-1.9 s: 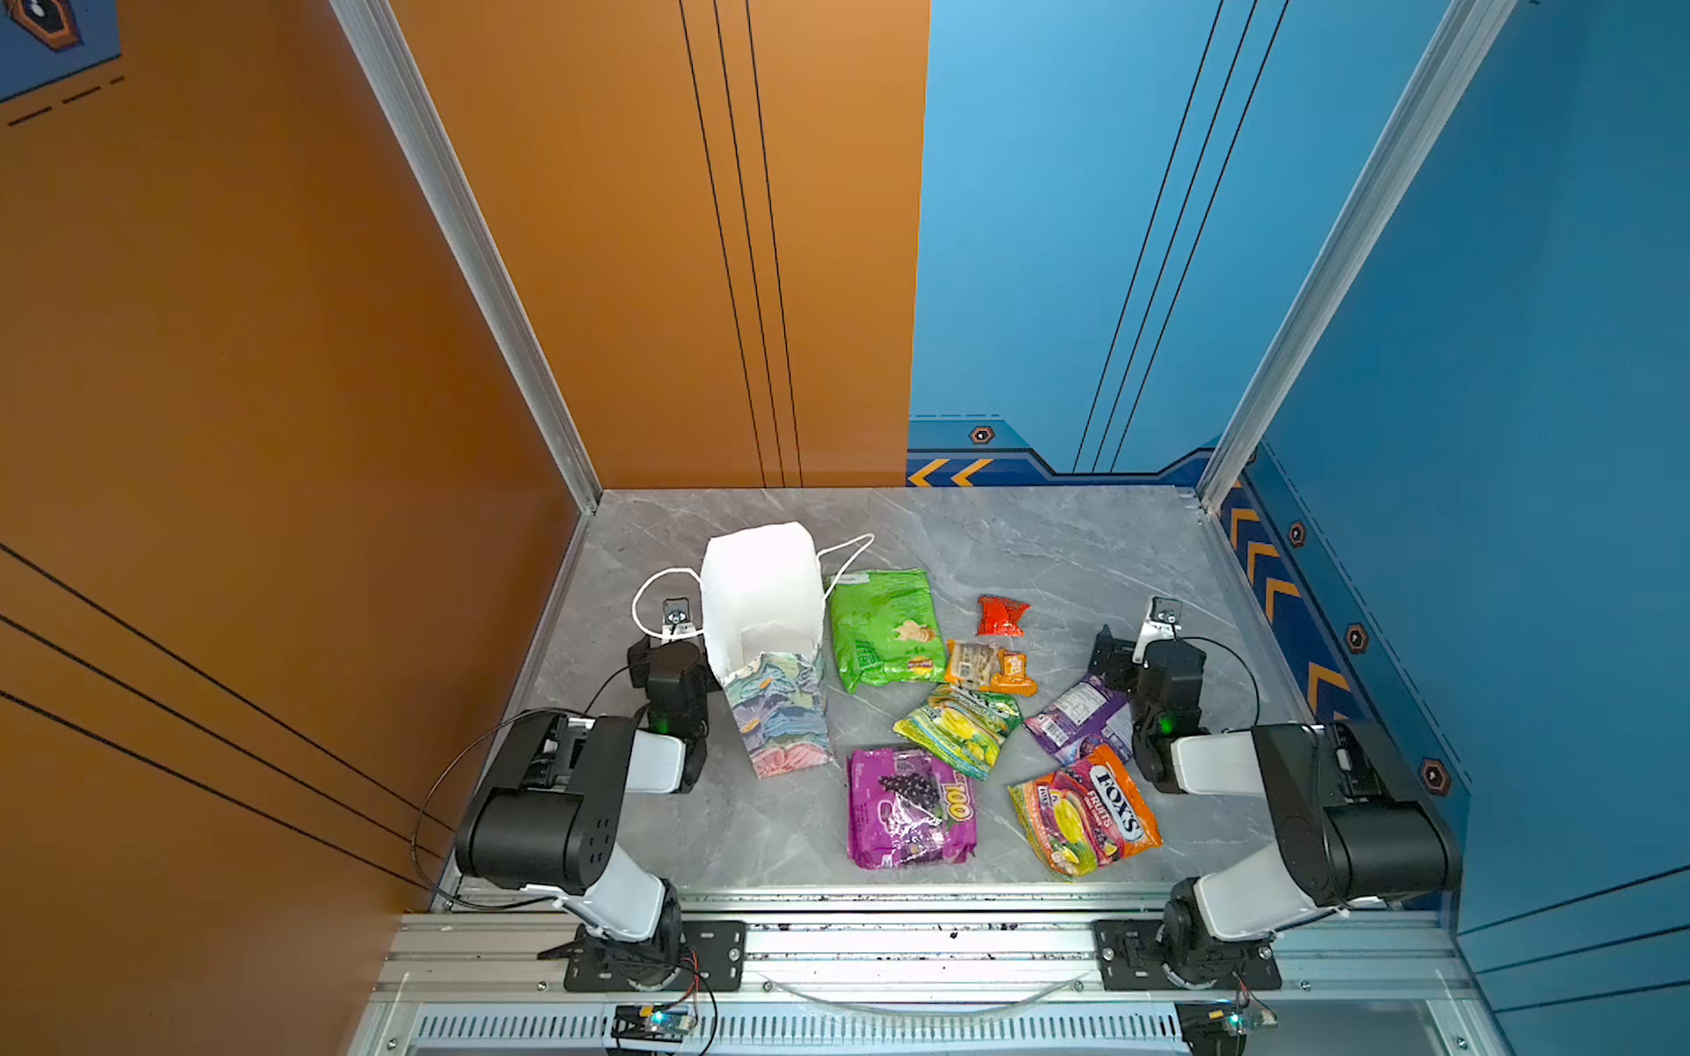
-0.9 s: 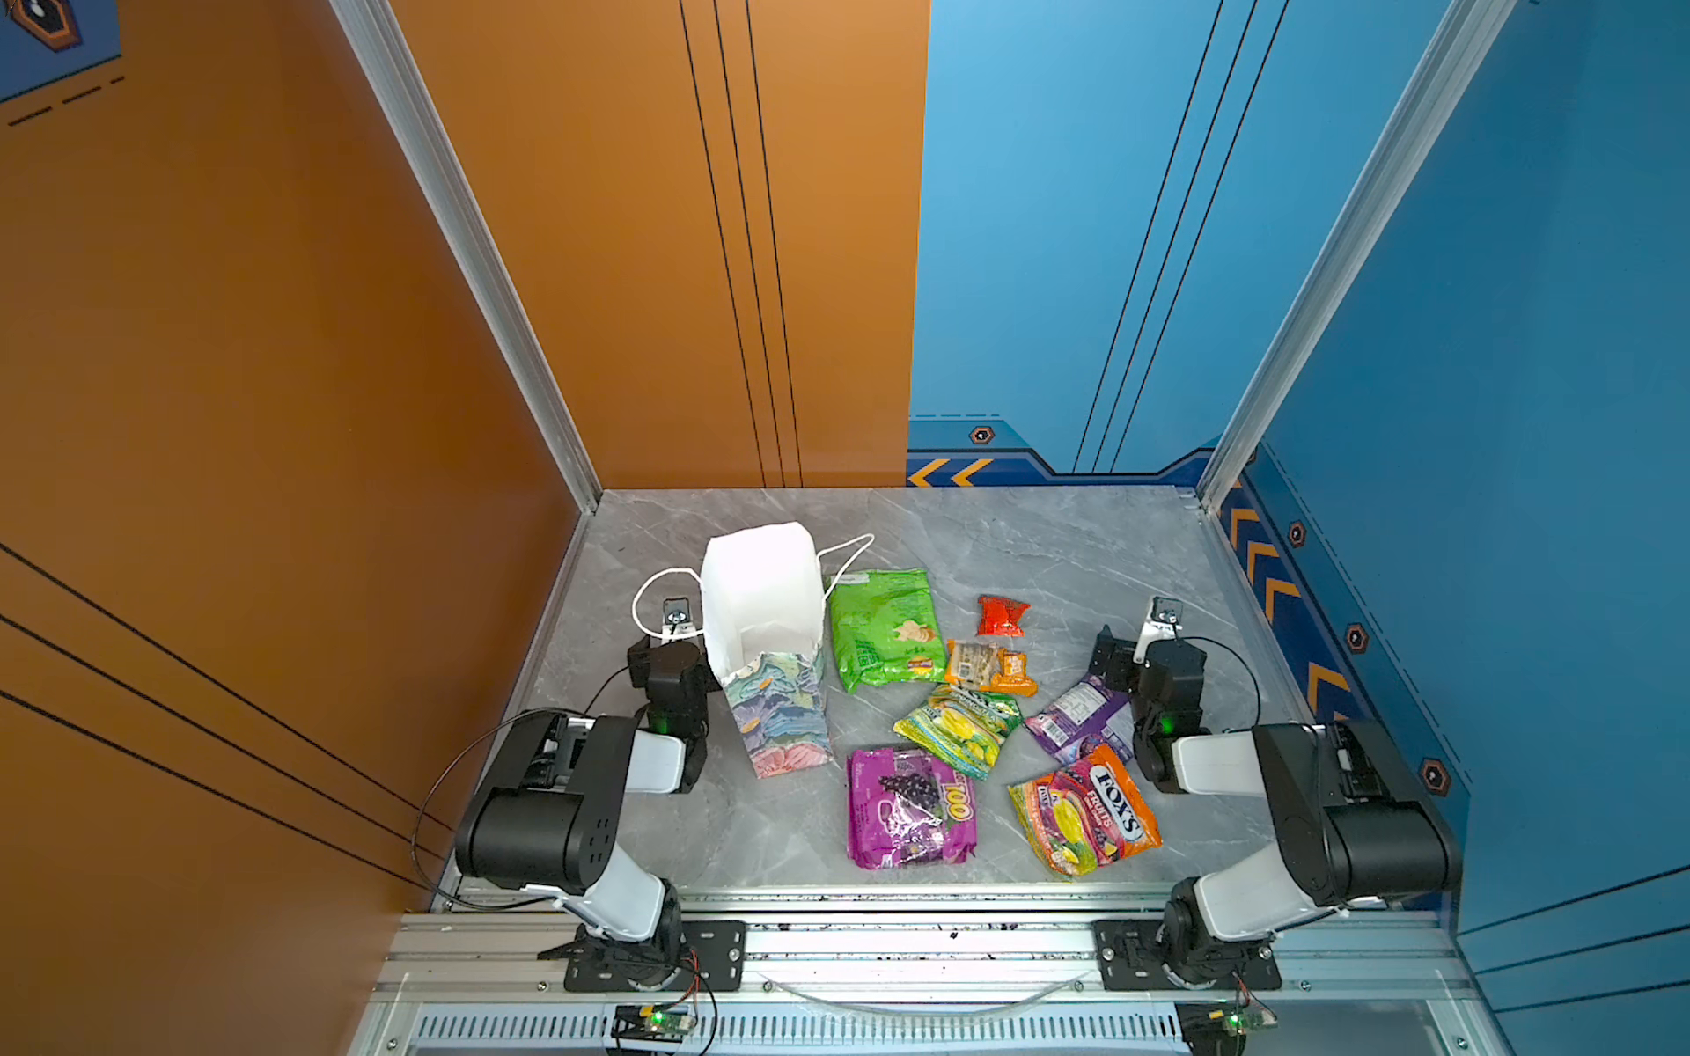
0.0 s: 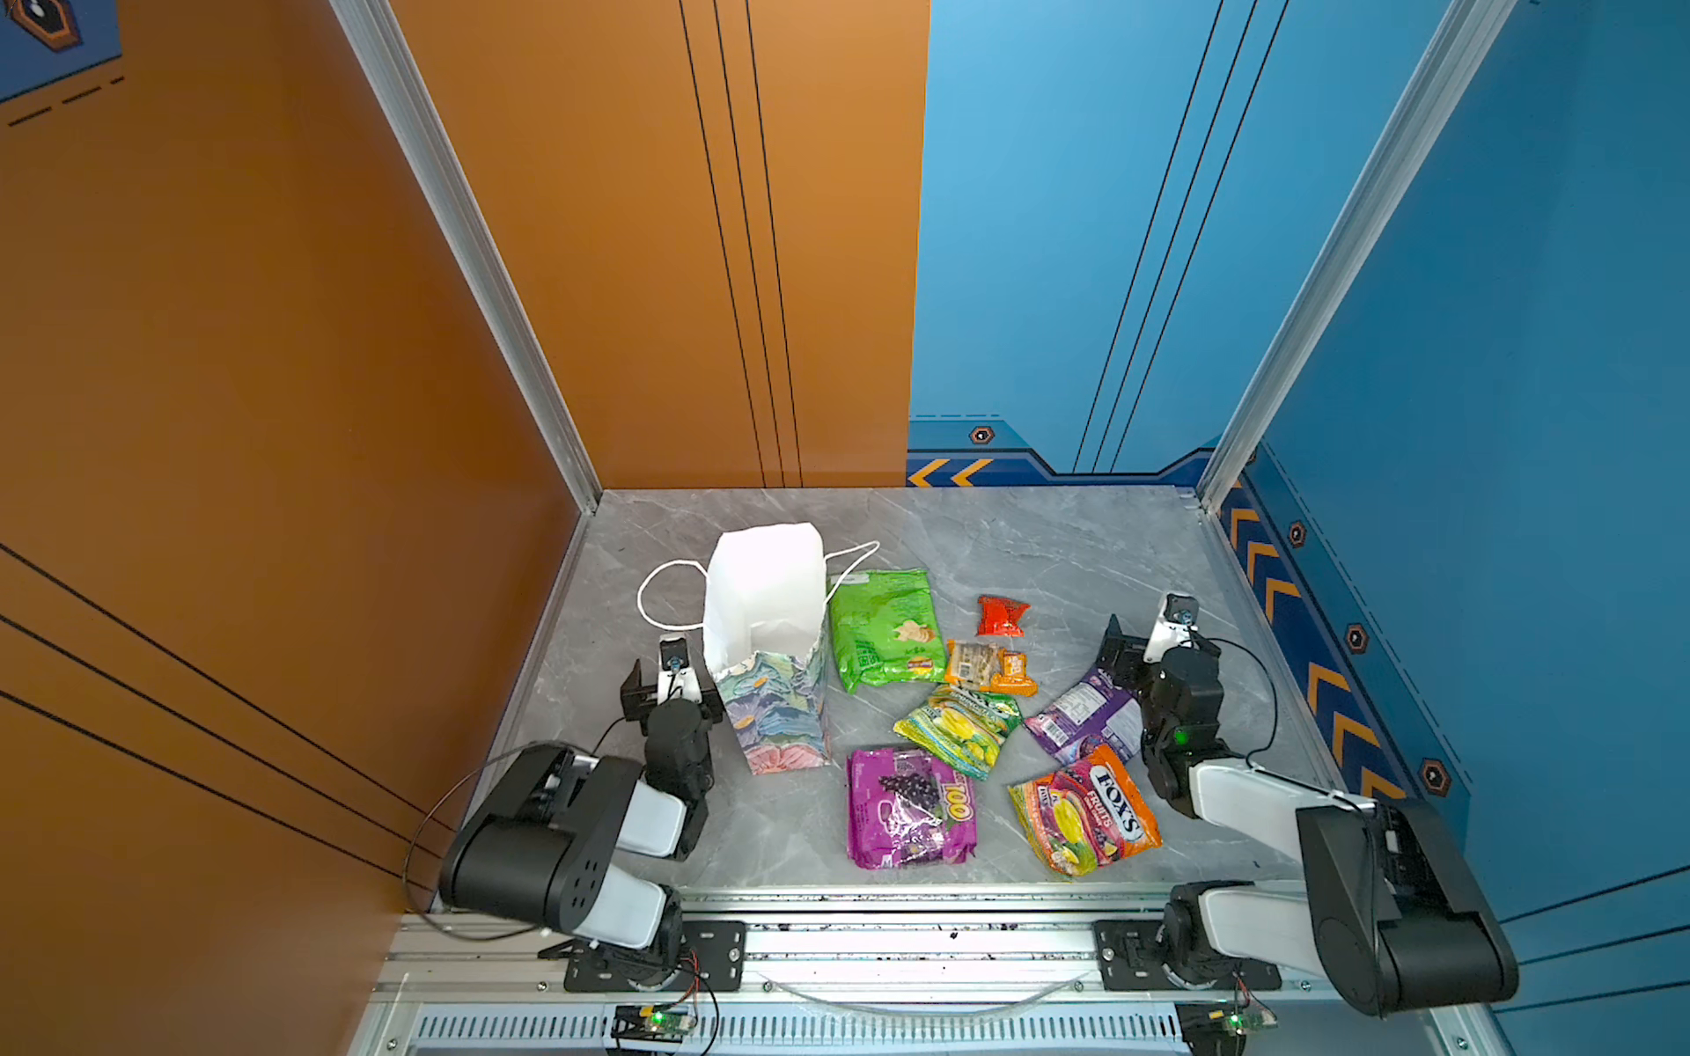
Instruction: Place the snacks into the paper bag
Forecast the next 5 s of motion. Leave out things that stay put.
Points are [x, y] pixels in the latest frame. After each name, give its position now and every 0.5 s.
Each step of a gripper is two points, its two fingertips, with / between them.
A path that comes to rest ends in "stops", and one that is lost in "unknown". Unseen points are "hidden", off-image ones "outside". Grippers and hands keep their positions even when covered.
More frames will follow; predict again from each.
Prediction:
white paper bag with colorful print: [768, 644] [768, 644] [768, 644] [768, 644] [768, 644] [768, 644] [768, 644] [726, 622] [699, 630] [687, 632] [682, 634]
robot's left gripper: [644, 662]/[710, 652] [564, 698]/[633, 658] [562, 703]/[629, 655] [545, 677]/[619, 632] [688, 667]/[750, 639] [715, 657]/[745, 639] [719, 641]/[730, 634] [686, 630]/[686, 630] [652, 652]/[652, 652] [634, 661]/[634, 661] [642, 662]/[642, 662]
robot's right gripper: [1113, 619]/[1183, 630] [1131, 618]/[1202, 637] [1173, 601]/[1228, 643] [1138, 647]/[1187, 689] [1129, 667]/[1181, 702] [1125, 670]/[1177, 702] [1127, 670]/[1180, 702] [1129, 671]/[1183, 704] [1077, 689]/[1134, 719] [951, 649]/[1008, 665] [879, 650]/[924, 673]

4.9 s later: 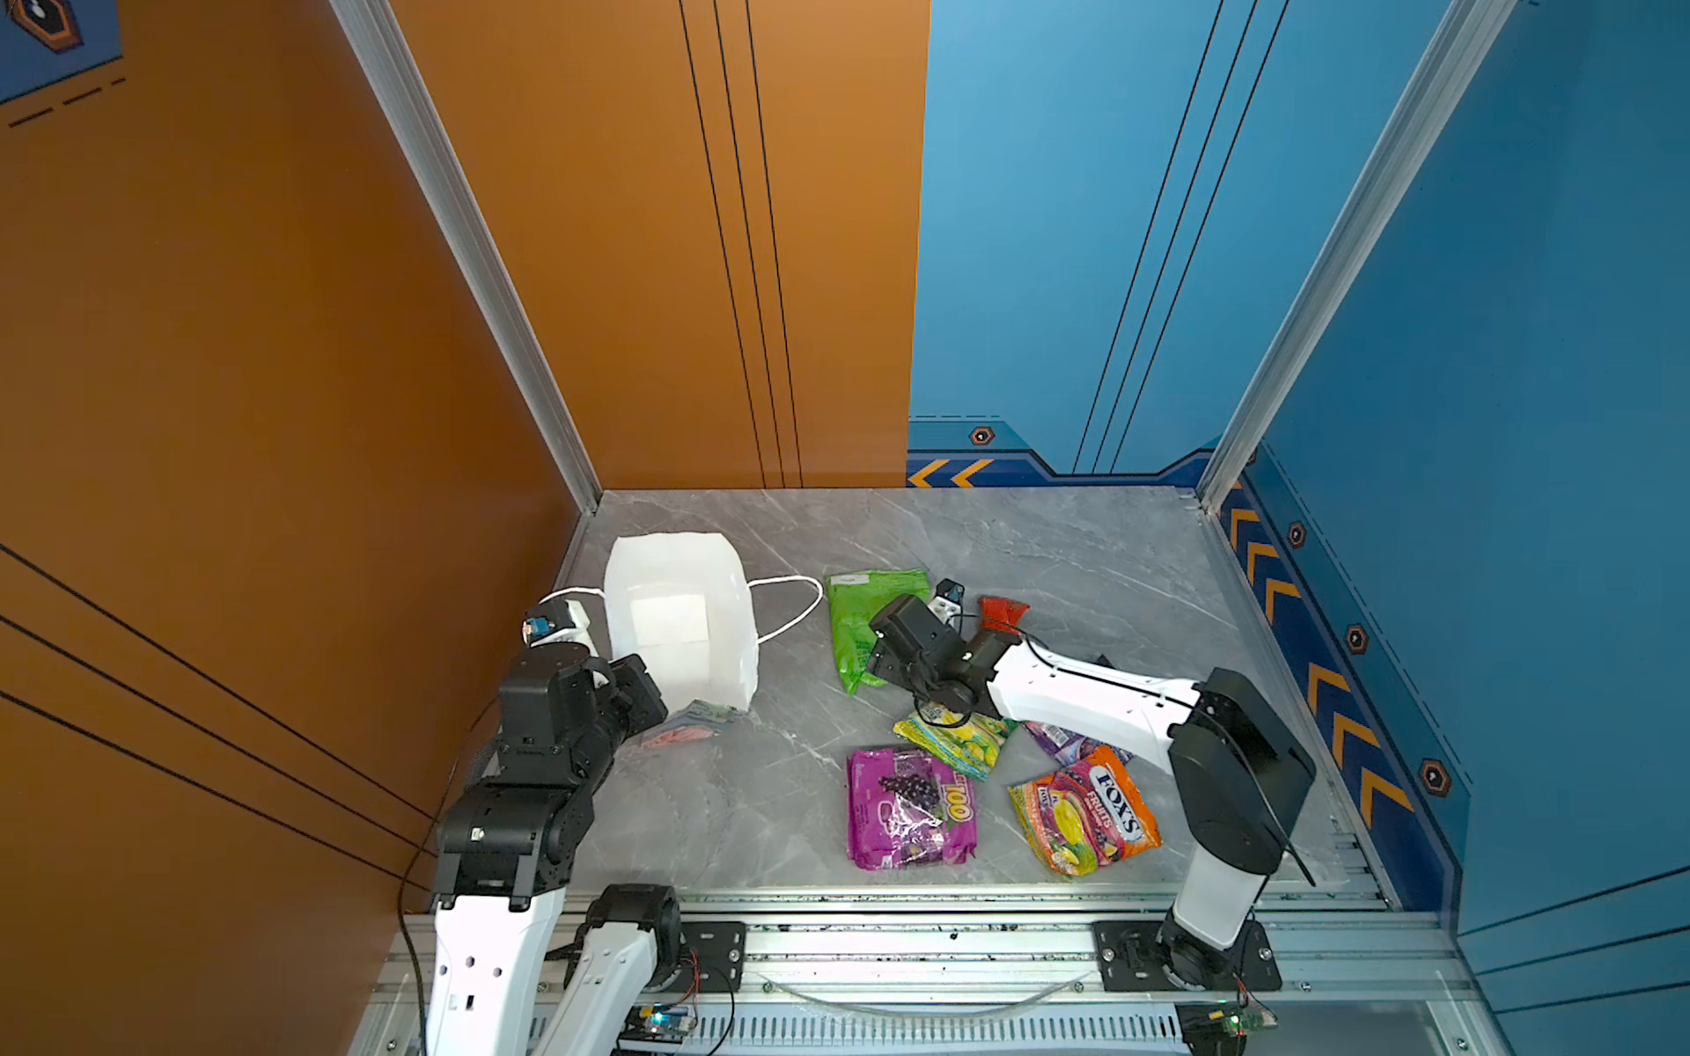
white paper bag with colorful print: [681, 634] [686, 639] [686, 642] [686, 640] [684, 639] [676, 640] [694, 623] [735, 598] [749, 610] [750, 623] [765, 622]
large green snack bag: [885, 628] [885, 628] [882, 626] [879, 621] [873, 614] [873, 609] [908, 620] [960, 640] [982, 611] [948, 547] [871, 535]
robot's left gripper: [640, 662]/[640, 662] [646, 665]/[646, 665] [645, 667]/[645, 667] [644, 667]/[644, 667] [644, 667]/[644, 667] [638, 666]/[638, 666] [656, 640]/[656, 640] [704, 597]/[704, 597] [709, 605]/[709, 605] [727, 610]/[727, 610] [740, 610]/[740, 610]
robot's right gripper: [879, 647]/[926, 668] [872, 638]/[900, 674] [880, 641]/[902, 679] [893, 649]/[916, 685] [895, 654]/[898, 661] [898, 643]/[899, 644] [915, 615]/[916, 616] [952, 622]/[954, 623] [975, 609]/[976, 609] [951, 509]/[953, 509] [845, 523]/[848, 522]

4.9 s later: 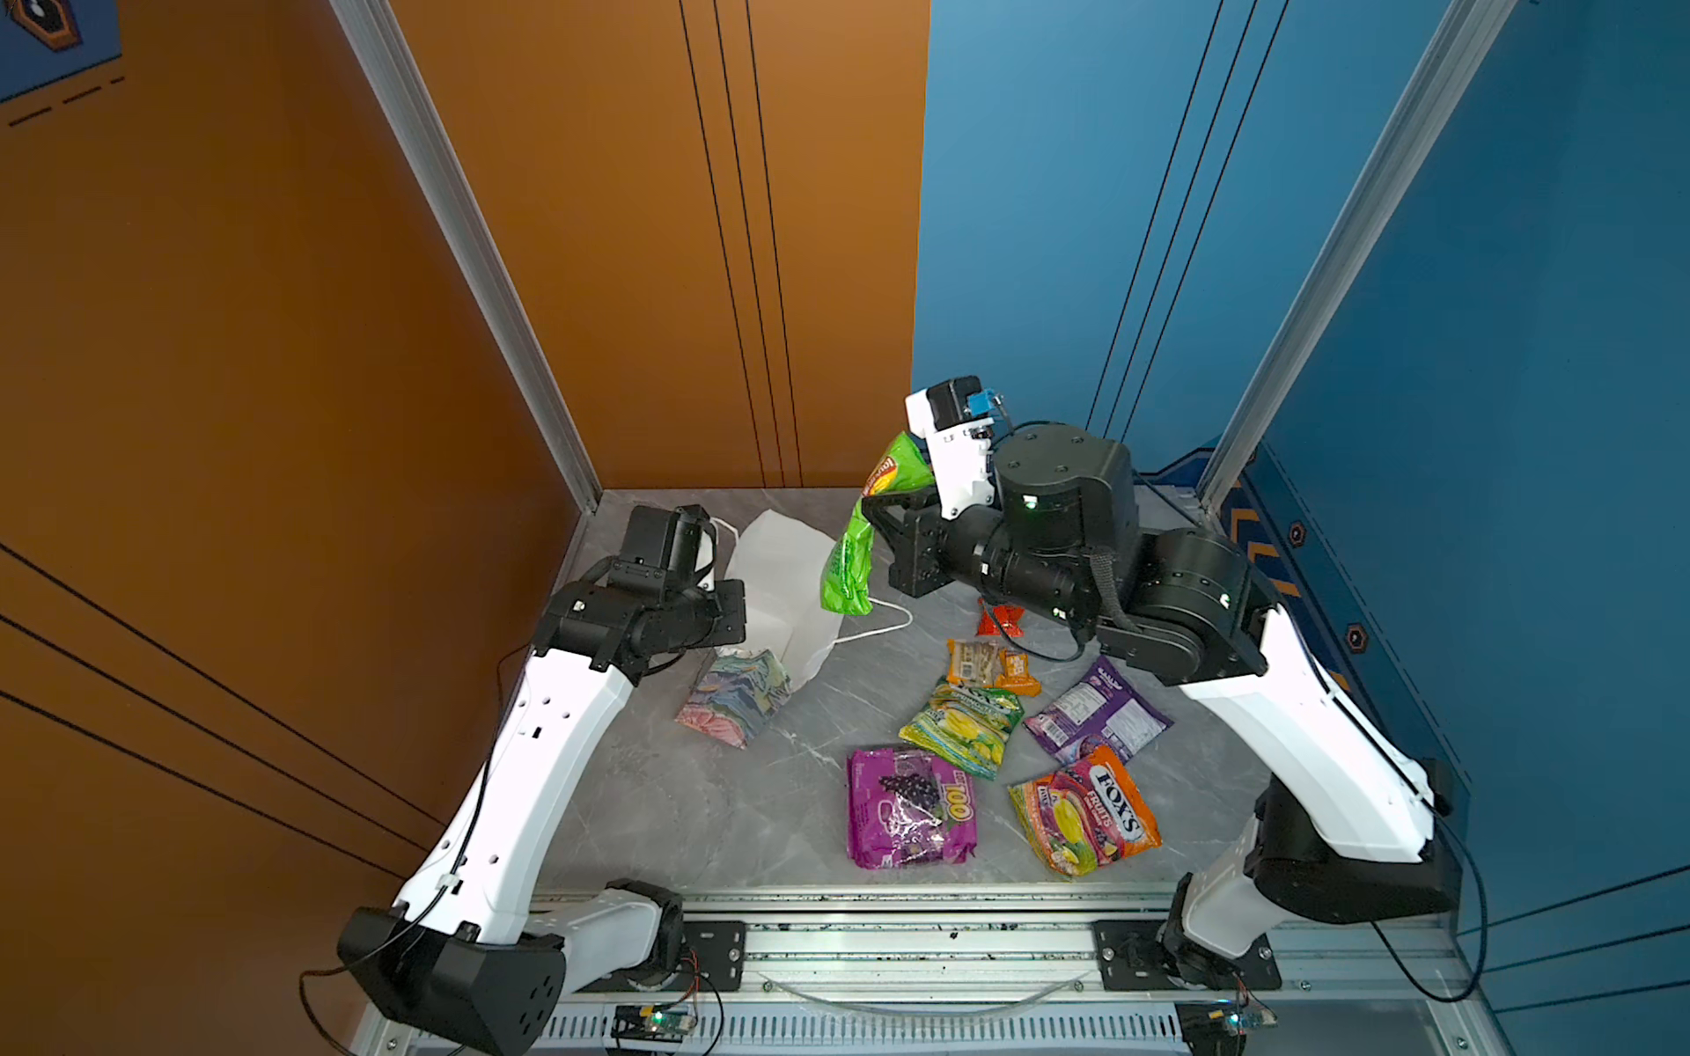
white paper bag with colorful print: [763, 623] [769, 621] [775, 618] [790, 612] [795, 612] [803, 612] [796, 618] stops
large green snack bag: [877, 523] [854, 570] [831, 616] [840, 615] [841, 614] [836, 619] [821, 629] [801, 642] stops
robot's right gripper: [866, 505]/[868, 505] [805, 567]/[808, 566] [805, 605]/[807, 604] [857, 592]/[859, 592] [849, 587]/[851, 587] [843, 596]/[845, 596] [840, 608]/[846, 607] [835, 600]/[862, 593] [929, 597]/[969, 590] [1021, 660]/[1061, 661] [1023, 741]/[1064, 749]

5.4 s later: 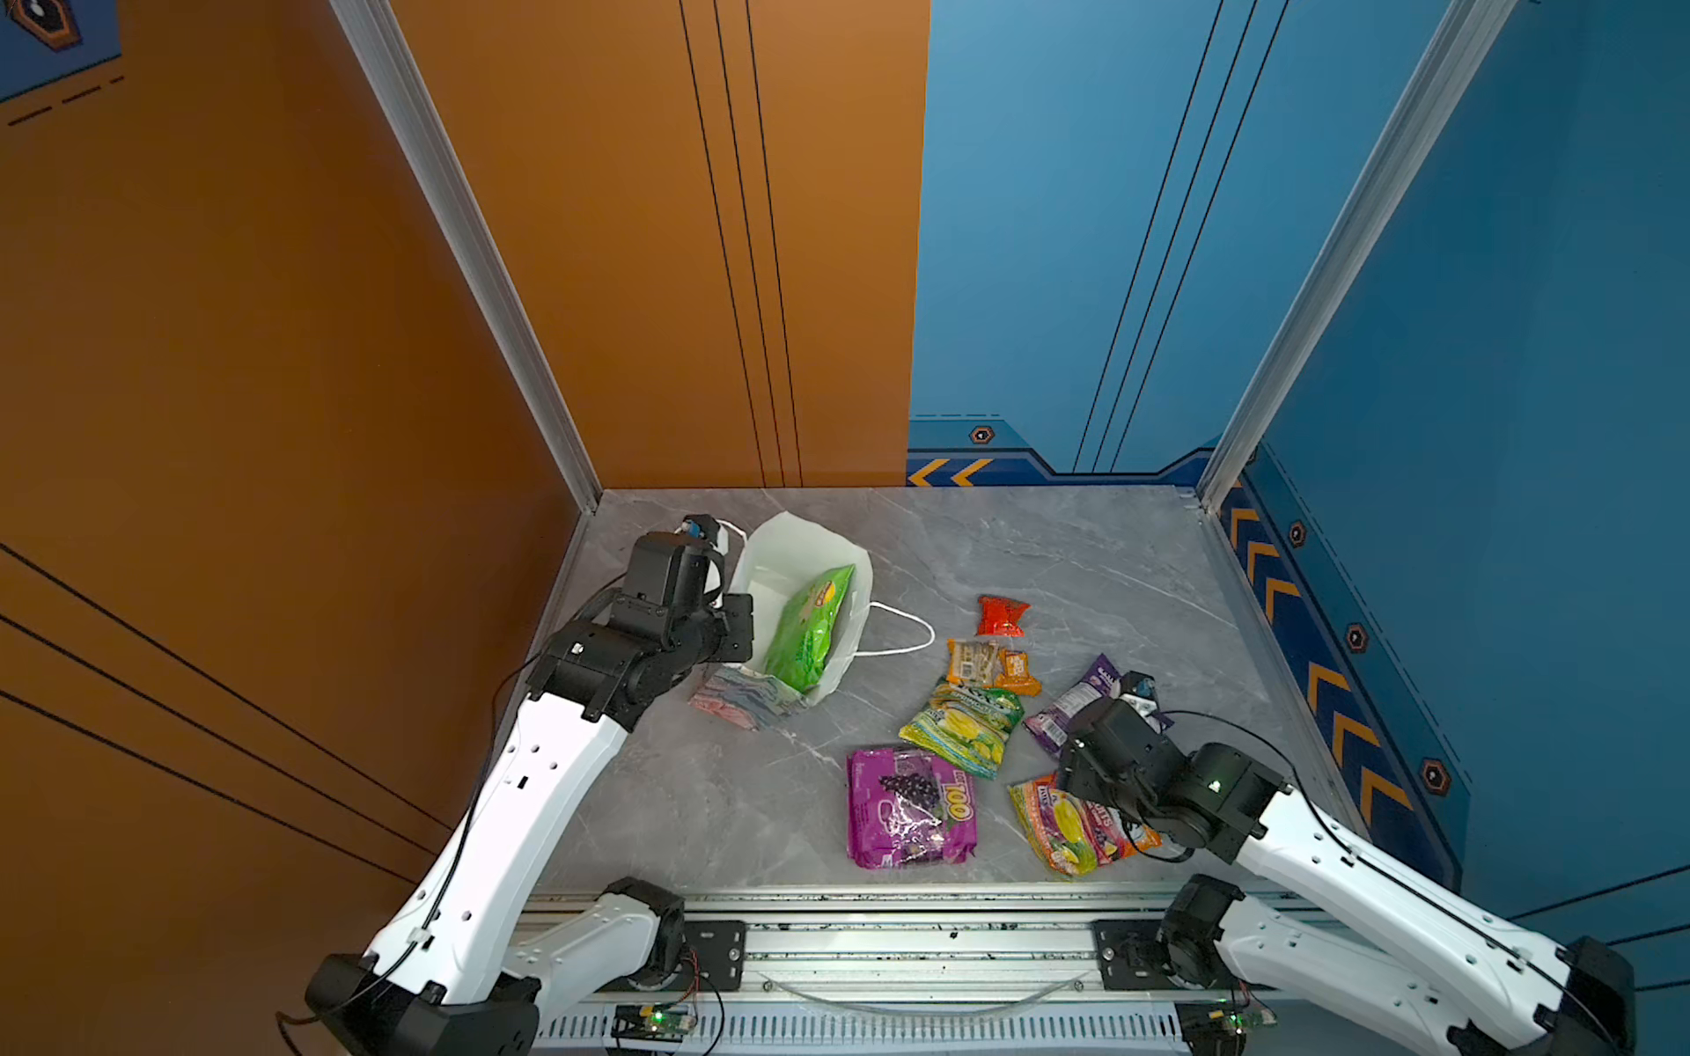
large green snack bag: [808, 628] [804, 628] [800, 623] [800, 623] [801, 623] [802, 623] [803, 623] [808, 618] [835, 591] [825, 596] [819, 603]
orange Fox's candy bag: [1085, 810] [1076, 810] [1046, 813] [1046, 813] [1044, 811] [1041, 807] [1038, 803] [1059, 767] [1057, 682] [991, 633] [909, 615]
robot's left gripper: [741, 612]/[741, 612] [741, 613]/[741, 613] [741, 613]/[741, 613] [741, 614]/[741, 614] [741, 614]/[741, 614] [741, 614]/[741, 614] [743, 614]/[743, 614] [750, 615]/[750, 615] [767, 582]/[767, 582] [756, 602]/[756, 602] [747, 601]/[747, 601]
robot's right gripper: [1063, 757]/[1117, 772] [1089, 805]/[1140, 831] [1041, 804]/[1090, 825] [1065, 781]/[1118, 805] [1043, 791]/[1106, 821] [1034, 795]/[1075, 813] [1048, 793]/[1054, 795] [1079, 750]/[1084, 752] [1081, 663]/[1087, 665] [988, 572]/[993, 574] [863, 536]/[869, 538]

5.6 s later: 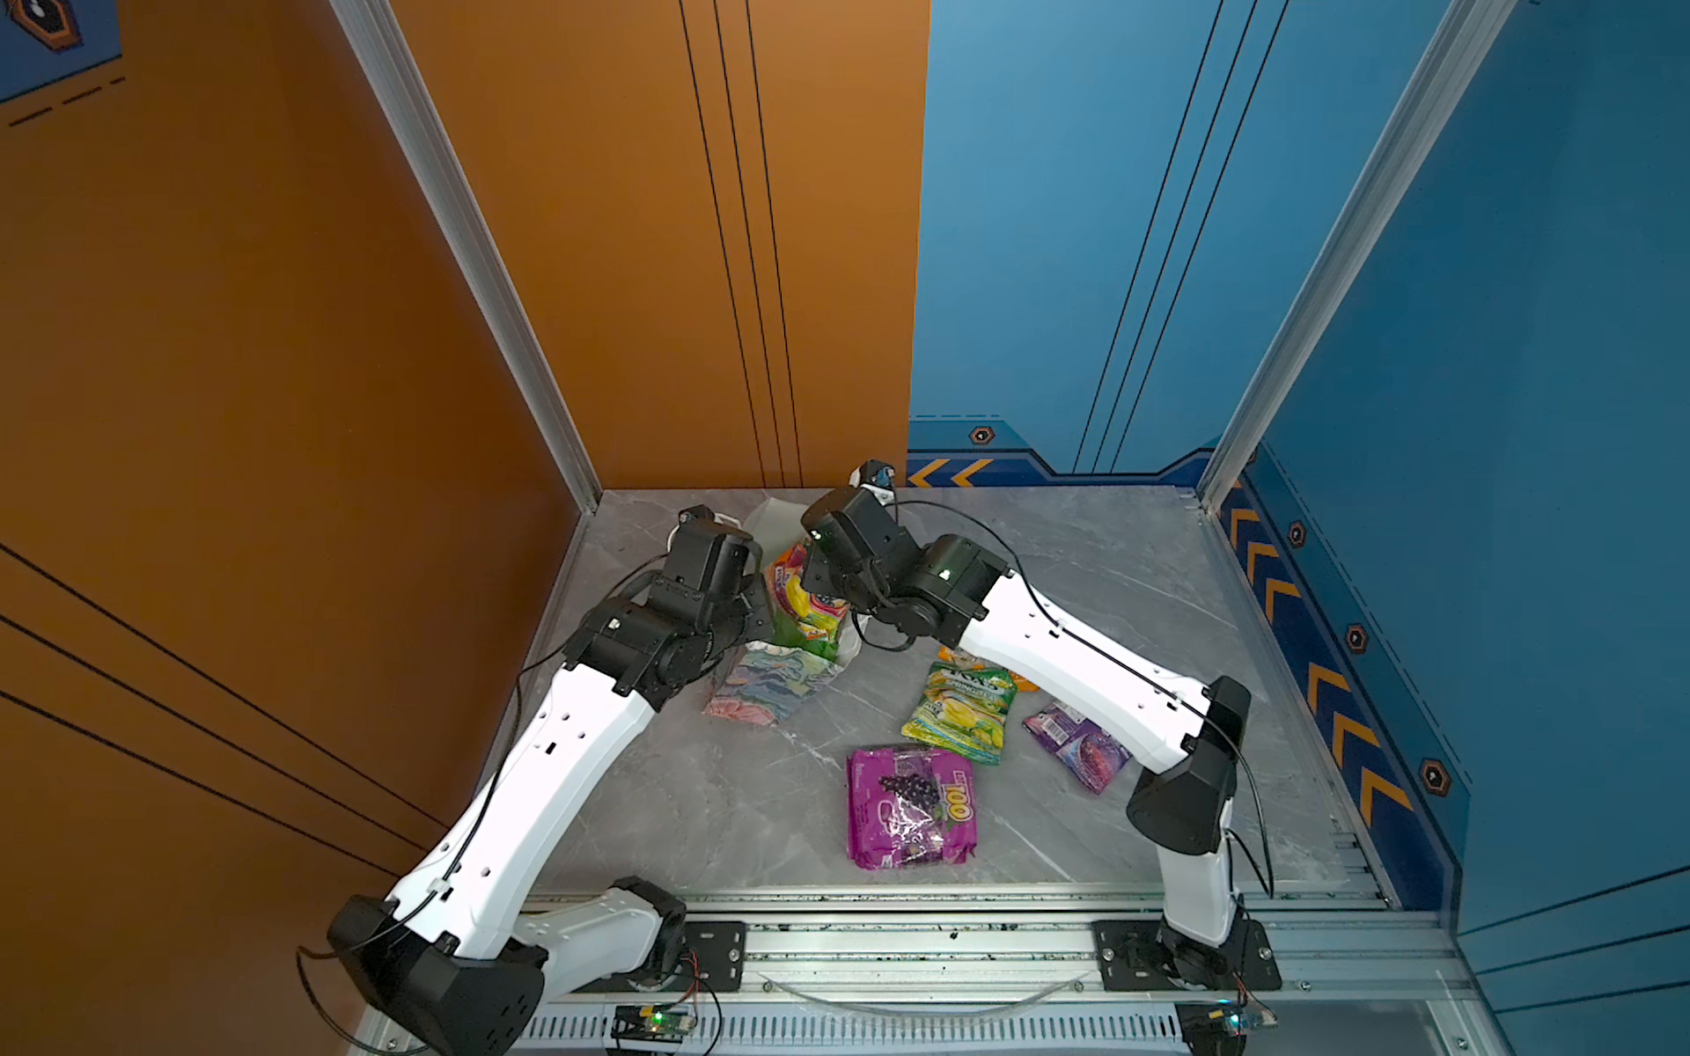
orange Fox's candy bag: [811, 594] [797, 607] [785, 620] [779, 629] stops
robot's right gripper: [823, 552]/[829, 553] [810, 570]/[815, 572] [796, 586]/[801, 588] [788, 598]/[797, 601] [786, 571]/[814, 583] [843, 568]/[885, 582] [940, 687]/[994, 697] [955, 774]/[1005, 786] [942, 778]/[988, 793] [939, 791]/[976, 804] [928, 790]/[943, 797]

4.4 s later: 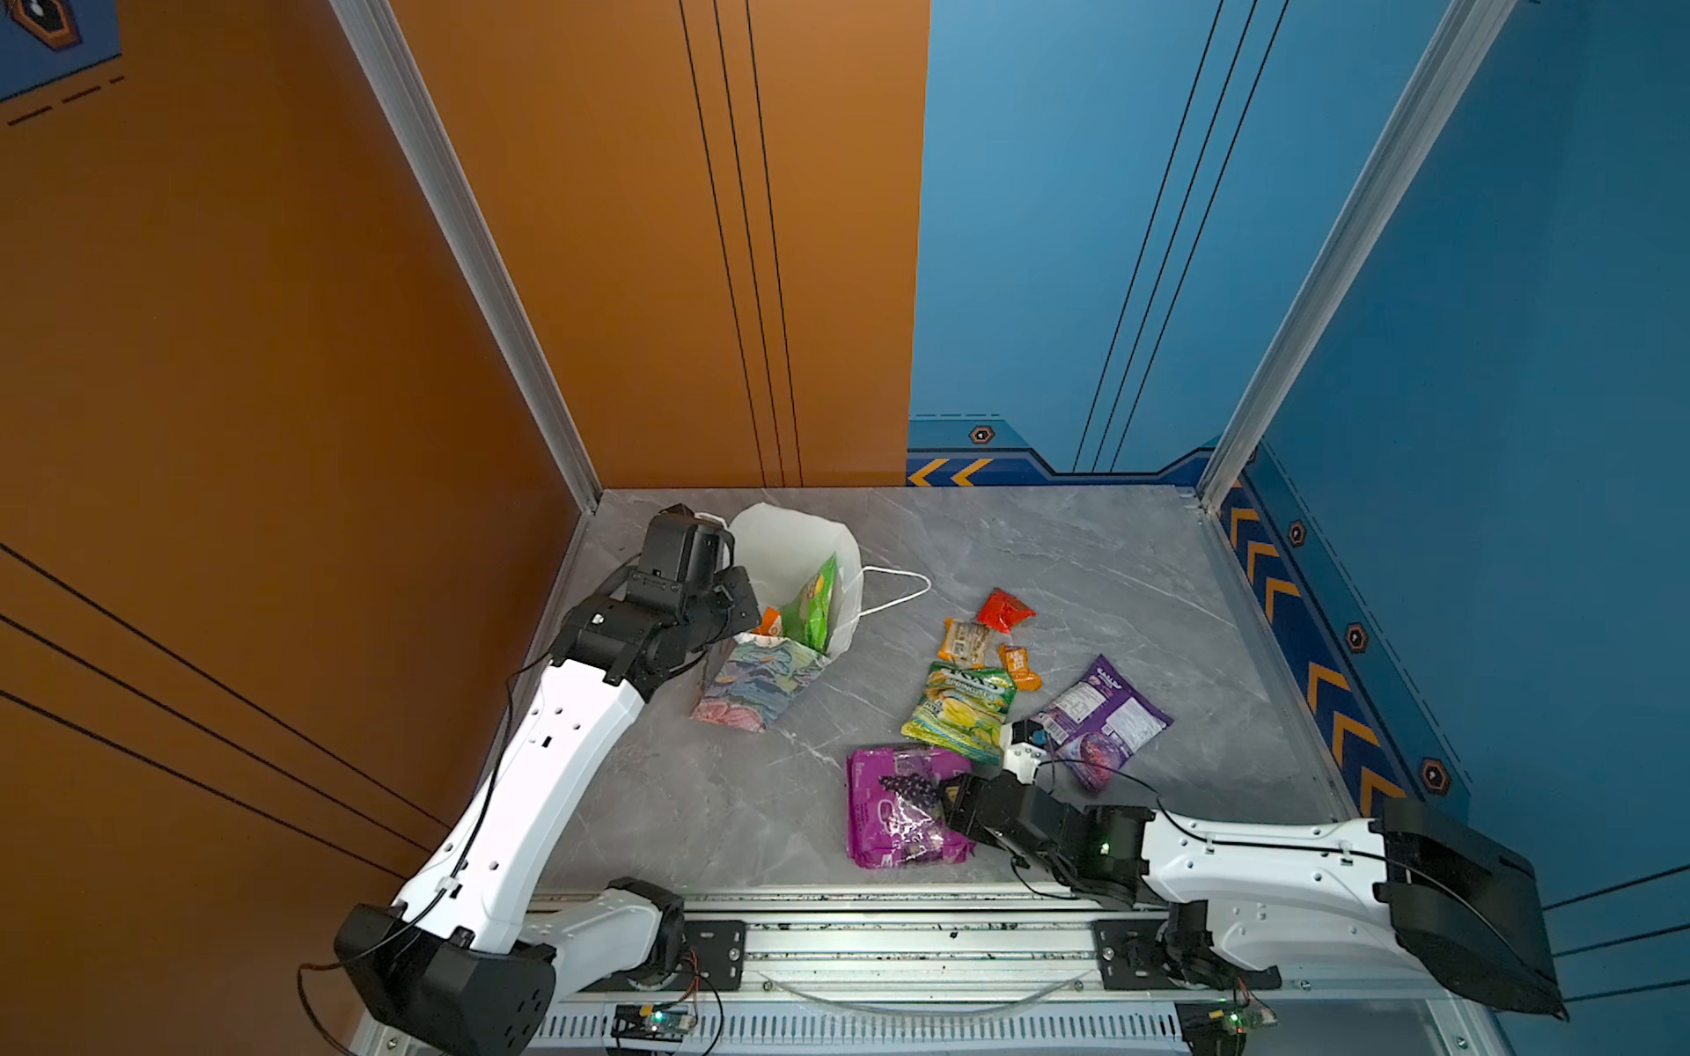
white paper bag with colorful print: [782, 615] [782, 615] [782, 615] [782, 615] [783, 615] [798, 618] [813, 623] [846, 623] [850, 627] [837, 629] [827, 631]
large green snack bag: [811, 607] [811, 607] [811, 607] [811, 607] [812, 608] [827, 620] [845, 634] [880, 622] [885, 622] [873, 627] [863, 631]
orange Fox's candy bag: [774, 628] [774, 628] [774, 628] [774, 628] [774, 629] [784, 634] [798, 642] [837, 640] [843, 642] [831, 645] [821, 647]
magenta grape candy bag: [911, 805] [904, 805] [898, 803] [911, 808] [928, 807] [948, 800] [980, 776] [1044, 682] [1050, 607] [954, 594] [877, 583]
robot's left gripper: [741, 598]/[741, 598] [742, 598]/[742, 598] [742, 598]/[742, 598] [743, 598]/[743, 598] [743, 599]/[744, 599] [760, 601]/[760, 601] [779, 601]/[779, 601] [807, 600]/[807, 600] stops
robot's right gripper: [940, 789]/[980, 802] [929, 791]/[948, 798] [929, 790]/[938, 794] [947, 791]/[953, 794] [964, 786]/[969, 789] [983, 778]/[986, 780] [1007, 753]/[1008, 754] [1091, 666]/[1092, 667] [1075, 543]/[1077, 544] [923, 519]/[925, 519] [885, 551]/[887, 551]

